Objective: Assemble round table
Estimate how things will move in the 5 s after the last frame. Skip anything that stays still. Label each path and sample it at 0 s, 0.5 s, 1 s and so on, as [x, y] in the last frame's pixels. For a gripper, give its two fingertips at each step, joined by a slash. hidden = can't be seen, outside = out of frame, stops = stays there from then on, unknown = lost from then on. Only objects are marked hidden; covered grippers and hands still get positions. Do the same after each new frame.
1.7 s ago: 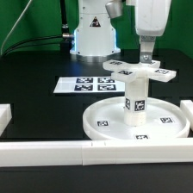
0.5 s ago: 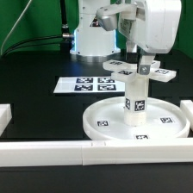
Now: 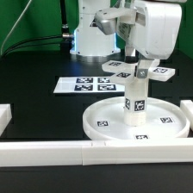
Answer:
gripper: [140, 76]/[130, 66] [136, 75]/[132, 68] [131, 74]/[142, 69] [127, 72]/[147, 70] [125, 71]/[150, 71] [127, 69]/[149, 74] [129, 69]/[147, 74] [136, 70]/[140, 75] [139, 64]/[142, 71] [141, 50]/[149, 56] [135, 56]/[162, 59]

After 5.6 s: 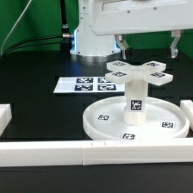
white cross-shaped table base: [138, 73] [138, 73] [138, 73] [138, 73] [138, 73] [138, 73] [137, 73] [138, 73] [138, 73] [137, 73] [133, 73]
white cylindrical table leg: [136, 97] [136, 97] [136, 97] [136, 97] [136, 97] [136, 97] [136, 97] [136, 97] [136, 97] [135, 97] [132, 97]
gripper: [132, 58]/[167, 58] [130, 59]/[167, 55] [131, 61]/[163, 55] [135, 61]/[153, 54] [138, 63]/[144, 55] [136, 70]/[137, 61] [134, 75]/[135, 65] [136, 73]/[135, 65] [134, 77]/[133, 68] [135, 79]/[134, 69] [132, 77]/[132, 70]

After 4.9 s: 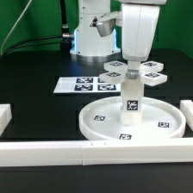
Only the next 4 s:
white cross-shaped table base: [133, 73] [132, 73] [136, 73] [137, 73] [136, 73] [136, 73] [137, 72] [138, 73] [138, 74]
white cylindrical table leg: [132, 97] [132, 97] [135, 97] [136, 97] stops
white round tabletop: [132, 121] [132, 121] [135, 121] stops
gripper: [132, 77]/[132, 70] [129, 77]/[135, 71] [127, 74]/[145, 71] [125, 74]/[148, 73] [124, 73]/[149, 74] [125, 72]/[148, 75] [128, 70]/[144, 74] [133, 70]/[142, 75] [135, 51]/[149, 56]

